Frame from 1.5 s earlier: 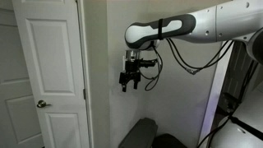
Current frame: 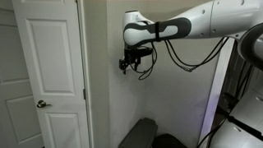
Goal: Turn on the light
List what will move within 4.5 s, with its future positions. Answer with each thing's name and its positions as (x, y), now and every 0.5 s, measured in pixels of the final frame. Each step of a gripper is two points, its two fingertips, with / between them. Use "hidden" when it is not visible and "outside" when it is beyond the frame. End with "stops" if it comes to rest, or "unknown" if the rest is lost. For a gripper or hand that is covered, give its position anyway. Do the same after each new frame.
black robot gripper: (125, 74)/(136, 71) (125, 70)/(134, 71) (125, 65)/(133, 68) (126, 59)/(133, 62) (126, 61)/(133, 63) (125, 62)/(131, 65) (124, 60)/(130, 63) (124, 59)/(128, 63) (126, 61)/(131, 66) (129, 62)/(134, 68)

